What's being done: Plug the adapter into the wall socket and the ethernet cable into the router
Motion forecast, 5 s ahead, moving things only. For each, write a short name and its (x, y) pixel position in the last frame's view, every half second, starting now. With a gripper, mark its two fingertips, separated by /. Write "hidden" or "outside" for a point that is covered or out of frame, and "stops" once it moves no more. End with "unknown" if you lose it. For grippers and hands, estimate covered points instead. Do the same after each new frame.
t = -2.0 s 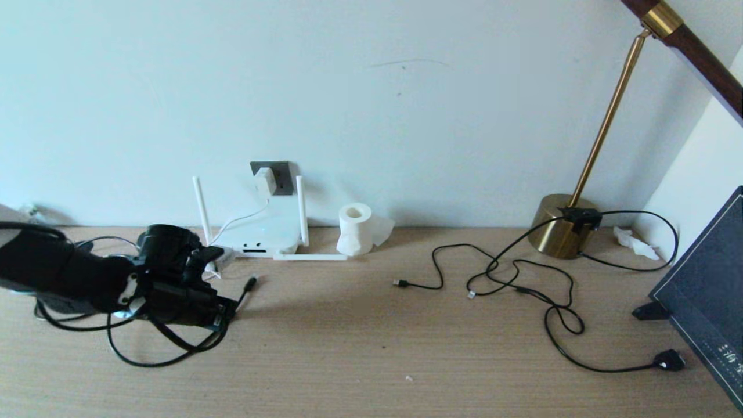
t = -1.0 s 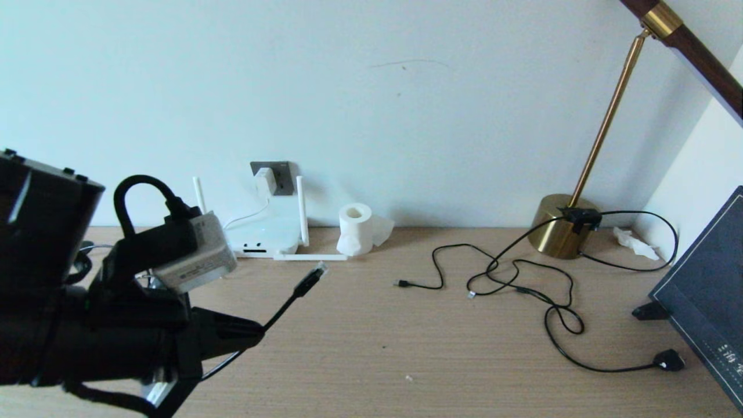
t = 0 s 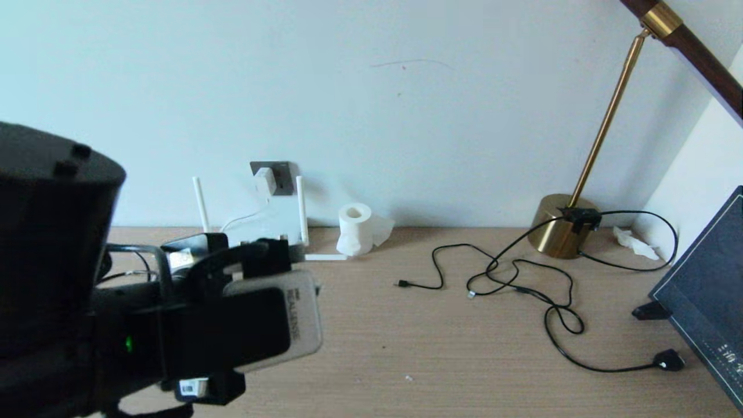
black ethernet cable: (192, 337) (180, 338) (176, 339) (176, 339) (176, 339) (176, 339) (176, 340) (175, 341) (191, 327) (216, 306) (255, 290)
robot's left gripper: (281, 278)/(282, 282) (257, 257)/(257, 261) (254, 303)/(255, 306) (291, 339)/(298, 348) (268, 337)/(293, 370) (265, 328)/(293, 366) (270, 333)/(286, 356) (272, 357)/(273, 359) (292, 317)/(293, 318) (350, 275)/(352, 279) (370, 256)/(372, 260)
robot's right gripper: outside outside outside outside outside outside outside outside outside outside outside/(733, 297)

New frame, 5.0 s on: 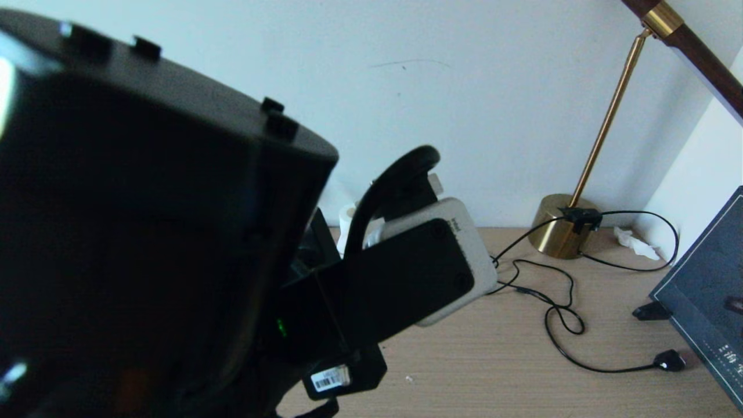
black ethernet cable: (255, 290) (282, 279) (302, 250) (308, 244) (314, 239) (319, 235) (319, 237) (319, 240) (319, 240) (319, 241) (314, 246)
robot's left gripper: (370, 256)/(372, 260) (384, 263)/(386, 267) (449, 253)/(451, 257) (485, 269)/(486, 273) (472, 246)/(473, 249) (473, 249)/(475, 253) (464, 261)/(465, 265) (462, 260)/(463, 263) (463, 257)/(465, 260) (468, 256)/(470, 259) (457, 241)/(476, 282)
robot's right gripper: outside/(733, 297) (672, 268)/(641, 256) (600, 258)/(594, 249) (596, 246)/(592, 239) (552, 209)/(557, 211) (527, 212)/(536, 214) (521, 223)/(528, 221) (522, 229)/(528, 225) (519, 233)/(522, 230) stops

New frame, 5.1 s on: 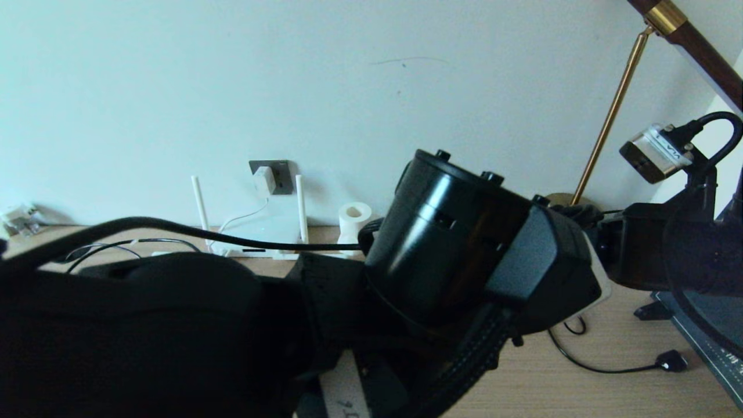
black ethernet cable: (313, 247) (279, 261) (250, 255) (238, 246) (237, 244) (235, 245) (232, 247) (230, 248) (230, 248) (223, 250) (202, 253)
robot's left gripper: (452, 241)/(473, 288) (364, 239)/(396, 306) (366, 195)/(417, 264) (359, 151)/(416, 219) (365, 133)/(409, 212) (383, 142)/(417, 225) (385, 145)/(418, 228) (384, 152)/(416, 234) (400, 188)/(406, 203) (401, 193)/(403, 198) (379, 206)/(381, 211)
robot's right gripper: (518, 232)/(519, 232) (513, 204)/(513, 208) (468, 177)/(468, 184) (436, 168)/(436, 175) (436, 156)/(437, 163) (425, 163)/(426, 170) (417, 168)/(419, 175) (412, 174)/(414, 181) (409, 176)/(411, 183) (407, 176)/(409, 183) (416, 163)/(431, 207)

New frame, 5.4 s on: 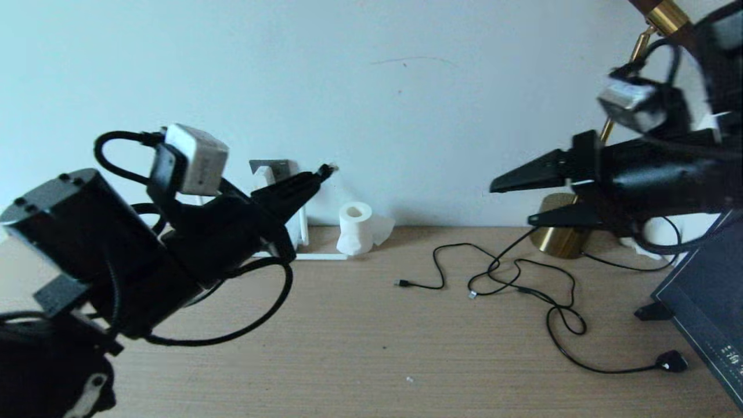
black ethernet cable: (186, 255) (148, 310) (132, 324) (132, 327) (133, 329) (137, 327) stops
robot's left gripper: (315, 180)/(319, 183) (242, 254)/(246, 255) (215, 296)/(219, 296) (212, 308)/(216, 308) (219, 311)/(223, 310) (230, 299)/(233, 298) (241, 288)/(244, 288) (243, 280)/(246, 280) (239, 280)/(242, 280) (239, 286)/(242, 286) (238, 290)/(241, 290)
robot's right gripper: (498, 180)/(536, 215) outside/(658, 129) outside outside outside outside outside outside outside outside outside

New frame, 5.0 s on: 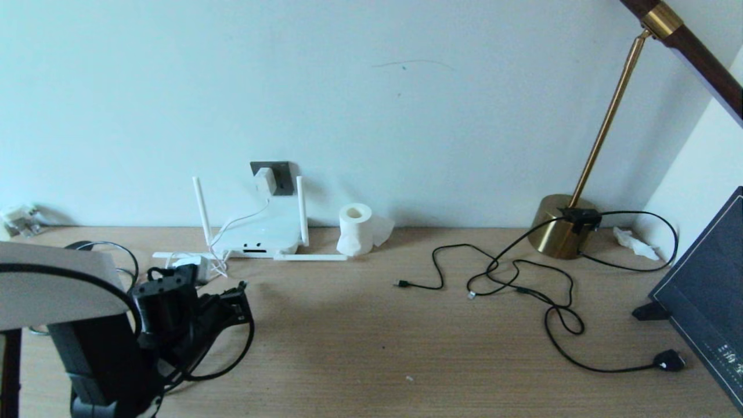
black ethernet cable: (139, 322) (142, 319) (144, 316) (146, 313) (147, 311) (147, 308) (148, 305) (150, 305) (150, 305) stops
robot's left gripper: (238, 290)/(241, 290) (242, 286)/(245, 286) (246, 281)/(249, 281) (248, 277)/(250, 276) (252, 274)/(254, 275) (250, 269)/(253, 269) (251, 265)/(253, 265) (252, 264)/(255, 265) (252, 264)/(255, 264) (253, 259)/(255, 259) (254, 253)/(257, 253)

